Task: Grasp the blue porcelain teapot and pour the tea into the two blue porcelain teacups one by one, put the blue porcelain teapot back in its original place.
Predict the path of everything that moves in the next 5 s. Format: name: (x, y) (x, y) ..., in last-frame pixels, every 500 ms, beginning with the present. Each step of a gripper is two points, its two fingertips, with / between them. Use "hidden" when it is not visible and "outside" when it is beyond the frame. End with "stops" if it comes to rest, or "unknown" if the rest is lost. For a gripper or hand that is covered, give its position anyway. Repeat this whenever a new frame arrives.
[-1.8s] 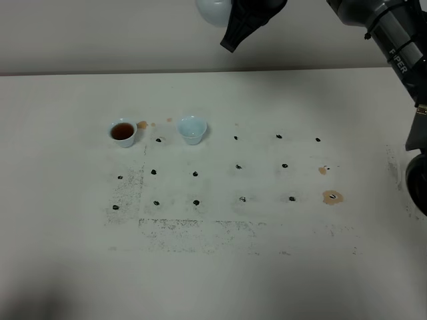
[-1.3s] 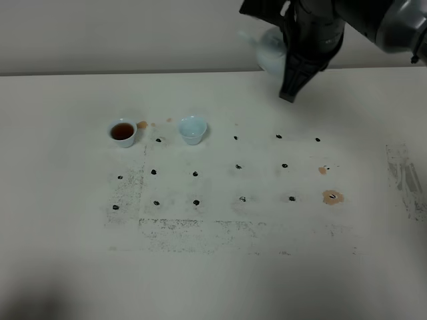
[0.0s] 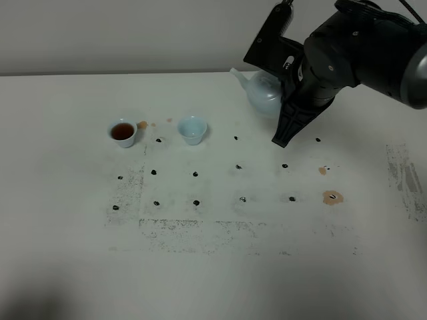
pale blue porcelain teapot: (268, 93) (244, 98) (227, 109) (223, 113) (220, 118) (219, 113) (217, 106) (216, 100) (216, 97) (216, 94) (216, 92)
black robot gripper: (290, 107)/(295, 101) (264, 109)/(268, 103) (246, 115)/(249, 109) (242, 118)/(245, 112) (239, 121)/(241, 115) (238, 113)/(240, 108) (236, 103)/(238, 98) (235, 94)/(236, 89) (234, 90)/(235, 84) (233, 86)/(234, 81) (232, 83)/(234, 78)

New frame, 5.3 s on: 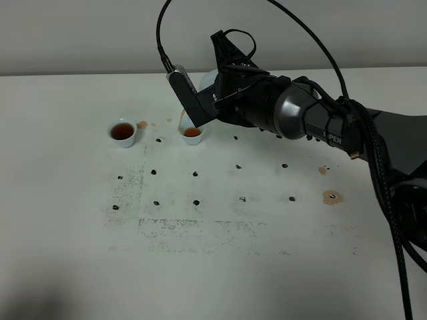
pale blue porcelain teapot: (216, 91) (217, 91) (219, 90) (219, 89) (219, 89) (220, 89) (218, 93) (217, 81) (241, 35) (293, 40) (336, 107)
black robot gripper: (232, 82)/(234, 77) (234, 81)/(235, 76) (236, 80)/(237, 75) (236, 80)/(238, 75) (236, 80)/(238, 75) (236, 80)/(238, 75) (236, 85)/(238, 80) (238, 79)/(239, 74) (265, 44)/(269, 39) (318, 60)/(323, 54) (352, 132)/(358, 128)

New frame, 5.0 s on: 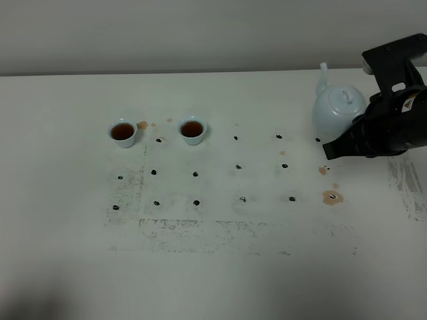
pale blue porcelain teapot: (339, 112) (342, 154) (341, 175) (340, 183) (338, 186) stops
black robot gripper: (355, 138)/(361, 134) (351, 179)/(358, 176) (348, 200)/(354, 198) (345, 207)/(352, 205) (343, 209)/(350, 207) (343, 210)/(350, 207) (339, 215)/(361, 205) outside outside outside outside

